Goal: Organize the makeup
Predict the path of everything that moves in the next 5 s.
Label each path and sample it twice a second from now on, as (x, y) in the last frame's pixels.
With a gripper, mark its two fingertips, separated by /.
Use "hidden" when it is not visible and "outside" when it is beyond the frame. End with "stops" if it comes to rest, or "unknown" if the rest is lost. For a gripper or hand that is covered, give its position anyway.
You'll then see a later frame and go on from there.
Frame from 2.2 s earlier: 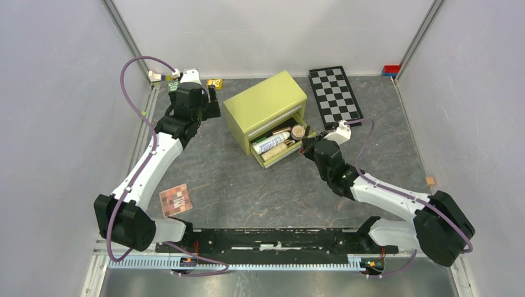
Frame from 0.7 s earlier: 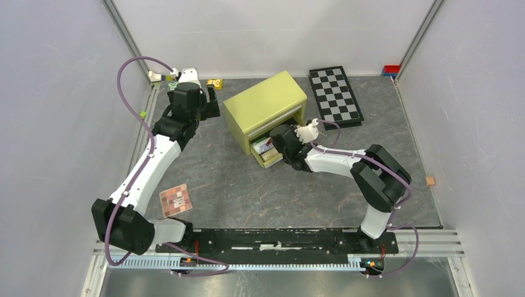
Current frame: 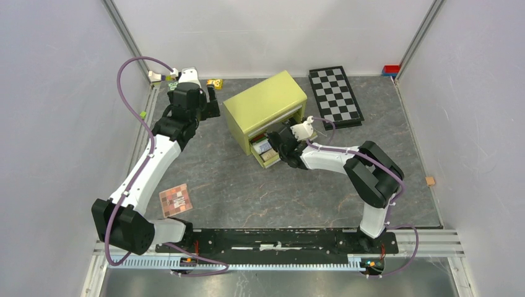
square eyeshadow palette: (176, 200) (176, 200) (176, 200) (176, 200) (176, 200) (176, 200) (176, 200) (177, 200) (184, 200) (191, 204) (191, 204)
robot's left gripper: (189, 108)/(214, 104) (189, 108)/(214, 104) (178, 121)/(203, 114) (171, 156)/(192, 144) (163, 183)/(177, 163) (150, 201)/(159, 179) (157, 204)/(165, 183) (161, 201)/(168, 179) (172, 191)/(182, 171) (186, 186)/(200, 169) (167, 193)/(177, 173)
robot's right gripper: (269, 129)/(273, 136) (279, 132)/(284, 137) (295, 126)/(304, 129) (298, 139)/(310, 139) (293, 151)/(305, 150) (289, 158)/(300, 155) (286, 161)/(298, 159) (286, 161)/(298, 159) (285, 162)/(297, 159) (290, 157)/(303, 156) (292, 158)/(304, 157)

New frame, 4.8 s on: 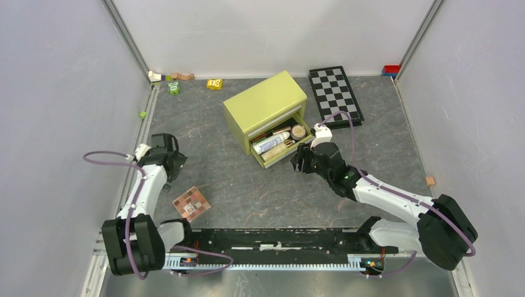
square eyeshadow palette: (191, 204) (191, 204) (201, 204) (225, 203) (249, 201) (254, 200) (254, 200) (254, 200) (259, 199) (267, 197) (276, 195)
robot's left gripper: (169, 184)/(180, 164) (169, 206)/(179, 185) (183, 209)/(195, 189) (207, 202)/(224, 187) (237, 197)/(257, 186) (239, 185)/(259, 173) (221, 180)/(241, 170) (234, 196)/(251, 193) (249, 201)/(265, 201) (259, 198)/(277, 199) (261, 193)/(277, 193)
robot's right gripper: (292, 158)/(304, 157) (292, 159)/(304, 157) (292, 158)/(304, 157) (294, 156)/(307, 155) (305, 153)/(318, 152) (309, 153)/(326, 153) (298, 162)/(313, 160) (281, 192)/(290, 190) (282, 198)/(292, 197) (292, 192)/(302, 192) (286, 195)/(293, 196)

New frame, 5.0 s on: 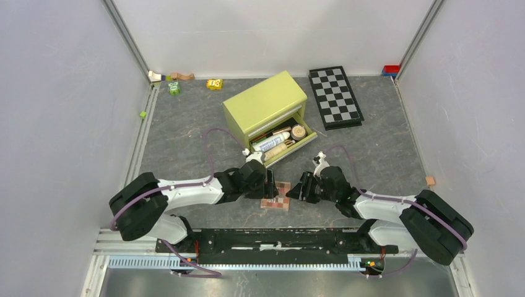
square eyeshadow palette: (276, 195) (278, 195) (282, 196) (283, 196) (284, 195) (286, 193) (288, 191) (292, 186) (294, 182) (294, 180) (293, 177)
robot's left gripper: (261, 193)/(277, 193) (266, 192)/(279, 194) (273, 189)/(287, 192) (264, 192)/(278, 194) (271, 195)/(284, 197) (272, 194)/(286, 197) (276, 188)/(290, 191) (282, 182)/(295, 185) stops
robot's right gripper: (286, 195)/(293, 196) (286, 196)/(291, 197) (289, 189)/(294, 189) (295, 192)/(301, 193) (291, 194)/(297, 195) (291, 193)/(298, 193) (294, 190)/(301, 190) (297, 187)/(305, 187) (298, 182)/(306, 182) (297, 175)/(304, 175) (297, 172)/(304, 172)

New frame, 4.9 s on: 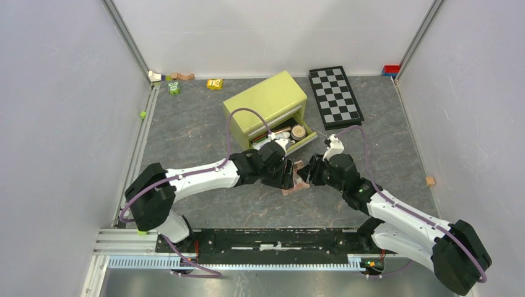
square eyeshadow palette: (294, 177) (292, 174) (291, 169) (289, 163) (288, 156) (288, 151) (294, 173) (301, 196) stops
robot's left gripper: (280, 182)/(294, 186) (280, 177)/(294, 180) (279, 169)/(293, 173) (277, 162)/(292, 165) (274, 159)/(289, 162) (272, 158)/(286, 160) (274, 153)/(289, 155) (275, 150)/(289, 153) (275, 178)/(290, 184) (280, 196)/(295, 202) (283, 204)/(297, 209)
robot's right gripper: (297, 172)/(304, 172) (297, 171)/(305, 171) (296, 167)/(304, 167) (294, 160)/(302, 160) (291, 148)/(299, 149) (288, 141)/(295, 142) (283, 141)/(289, 141) (287, 142)/(294, 142) (303, 171)/(314, 169) (305, 188)/(316, 185) (307, 191)/(318, 188)

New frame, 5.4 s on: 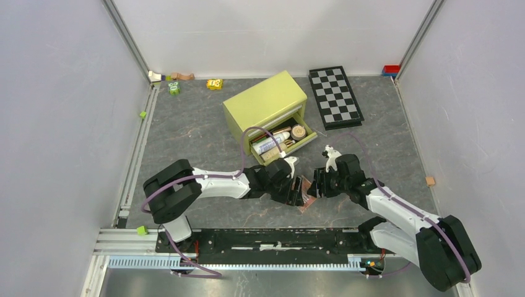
square eyeshadow palette: (301, 194) (299, 192) (299, 192) (299, 192) (300, 191) (301, 191) (301, 191) (301, 187) (300, 179) (300, 173) (301, 168)
robot's left gripper: (290, 200)/(303, 204) (283, 186)/(297, 189) (282, 187)/(297, 189) (284, 190)/(298, 192) (286, 187)/(300, 189) (283, 191)/(298, 194) (288, 195)/(303, 199) (289, 192)/(304, 195) (287, 182)/(303, 184) (286, 177)/(303, 178) (287, 171)/(303, 173)
robot's right gripper: (307, 193)/(317, 191) (305, 199)/(313, 198) (303, 193)/(313, 193) (304, 194)/(310, 194) (305, 193)/(314, 193) (306, 191)/(315, 191) (305, 191)/(313, 191) (306, 191)/(314, 191) (304, 178)/(312, 178) (303, 168)/(311, 169) (304, 164)/(312, 165)

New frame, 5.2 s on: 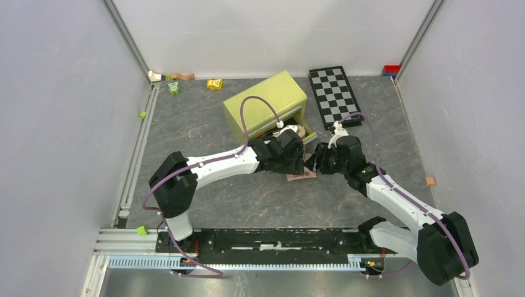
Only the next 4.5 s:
square eyeshadow palette: (301, 167) (302, 165) (302, 163) (301, 164) (295, 171) (292, 175) stops
robot's left gripper: (287, 170)/(304, 172) (288, 169)/(304, 171) (289, 168)/(305, 170) (290, 165)/(306, 168) (291, 165)/(307, 168) (291, 162)/(307, 165) (270, 177)/(288, 180) (273, 180)/(291, 182) (270, 186)/(290, 187) (275, 186)/(295, 187)
robot's right gripper: (304, 164)/(312, 164) (305, 163)/(313, 163) (306, 161)/(314, 162) (306, 157)/(315, 157) (303, 152)/(311, 152) (302, 152)/(309, 152) (299, 169)/(310, 166) (293, 167)/(306, 160) (293, 176)/(307, 170) (297, 187)/(312, 181)

